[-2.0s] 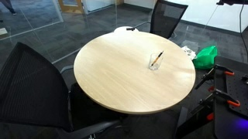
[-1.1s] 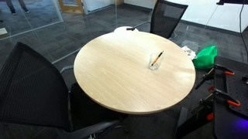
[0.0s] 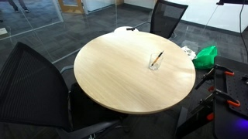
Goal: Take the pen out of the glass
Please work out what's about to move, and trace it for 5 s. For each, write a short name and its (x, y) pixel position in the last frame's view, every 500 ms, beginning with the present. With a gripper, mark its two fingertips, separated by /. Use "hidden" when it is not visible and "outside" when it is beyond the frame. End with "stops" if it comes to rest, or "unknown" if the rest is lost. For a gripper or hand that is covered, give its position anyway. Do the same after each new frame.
gripper: outside outside outside (183, 13)/(165, 6) (169, 30)/(155, 22) (165, 33)/(152, 26) (167, 38)/(155, 30) (169, 46)/(158, 39) (169, 51)/(160, 45) (168, 53)/(160, 48) (166, 53)/(159, 49)

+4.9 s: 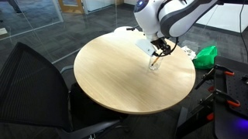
orange and black pen: (157, 58) (157, 58) (157, 58) (157, 58) (157, 58) (157, 58) (159, 56) (160, 55) (158, 52) (149, 49) (140, 45)
gripper: (167, 53)/(159, 49) (166, 51)/(158, 47) (166, 52)/(159, 48) (166, 54)/(159, 50) (164, 53)/(159, 51) (163, 53)/(160, 52) (162, 53)/(161, 52) (163, 51)/(162, 50) (171, 40)/(169, 39) (166, 28)/(164, 27) (146, 32)/(144, 31)

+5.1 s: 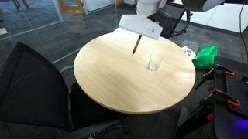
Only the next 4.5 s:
orange and black pen: (137, 44) (136, 46) (134, 54) (134, 63) (133, 68) (132, 73) (131, 77) (131, 80) stops
gripper: (143, 33)/(141, 33) (141, 35)/(139, 34) (135, 44)/(133, 43) (134, 53)/(131, 53) (130, 59)/(127, 59) (128, 65)/(127, 65) (129, 68)/(128, 68) (132, 67)/(125, 69) (134, 56)/(119, 59) (147, 41)/(128, 45)

